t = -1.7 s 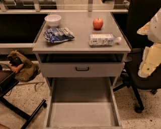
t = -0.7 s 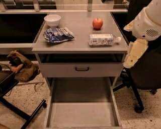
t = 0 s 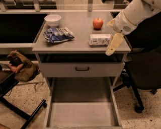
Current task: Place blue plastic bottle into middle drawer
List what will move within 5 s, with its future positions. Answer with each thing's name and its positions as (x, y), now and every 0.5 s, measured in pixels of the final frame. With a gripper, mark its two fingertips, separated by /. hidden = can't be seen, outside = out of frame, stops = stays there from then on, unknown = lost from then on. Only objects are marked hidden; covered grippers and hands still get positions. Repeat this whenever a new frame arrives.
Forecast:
clear plastic bottle with blue-white label: (104, 40) (104, 40) (104, 40) (104, 40) (104, 40) (104, 40) (104, 40) (104, 40) (103, 41) (102, 47) (103, 57)
robot gripper with yellow fingers: (108, 54)/(107, 24) (106, 55)/(106, 25) (101, 54)/(99, 28) (99, 51)/(97, 26) (97, 49)/(96, 24) (99, 51)/(98, 27) (98, 49)/(97, 31) (96, 46)/(96, 34) (95, 46)/(95, 34) (94, 53)/(95, 40) (95, 62)/(96, 50)

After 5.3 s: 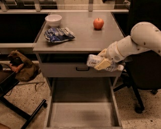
clear plastic bottle with blue-white label: (104, 63) (105, 73) (106, 80) (105, 85) (101, 93) (96, 100) (93, 104) (91, 112) (89, 116) stops
robot gripper with yellow fingers: (95, 68)/(97, 56) (96, 78)/(98, 66) (97, 85)/(98, 73) (96, 90)/(97, 78) (93, 97)/(94, 85) (89, 103)/(91, 93) (87, 107)/(89, 97) (84, 114)/(87, 104) (82, 117)/(86, 108) stops

